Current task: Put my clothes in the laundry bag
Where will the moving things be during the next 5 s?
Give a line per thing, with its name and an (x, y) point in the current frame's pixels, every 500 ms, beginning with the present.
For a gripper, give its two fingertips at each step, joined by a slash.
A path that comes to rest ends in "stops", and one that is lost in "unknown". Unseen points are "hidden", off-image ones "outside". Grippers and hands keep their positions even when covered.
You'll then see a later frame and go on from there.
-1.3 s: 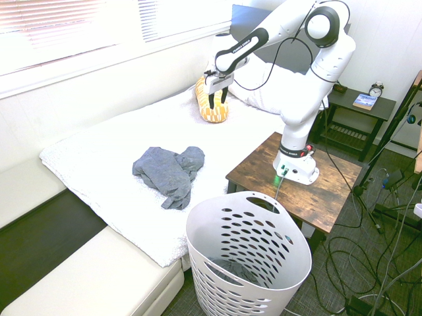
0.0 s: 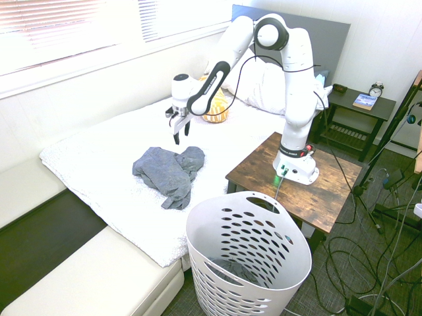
gray shirt: (169, 173) (170, 173) (170, 174) (171, 174) (172, 174) (172, 173) (171, 173) (164, 170) (175, 168) (203, 168) (230, 214)
robot gripper: (177, 144)/(187, 136) (171, 170)/(179, 159) (172, 176)/(180, 166) (175, 179)/(181, 171) (179, 176)/(181, 173) (179, 175)/(181, 173) (176, 171)/(178, 169) (160, 155)/(162, 152) (169, 131)/(171, 128) (204, 125)/(207, 122) (237, 173)/(239, 169)

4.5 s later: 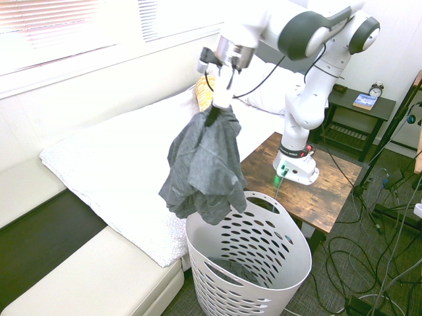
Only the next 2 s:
gray shirt: (205, 168) (232, 217) (232, 248) (231, 268) (232, 269)
robot gripper: (207, 126)/(210, 124) (239, 176)/(241, 173) (244, 193)/(244, 185) (228, 192)/(230, 180) (189, 168)/(195, 153)

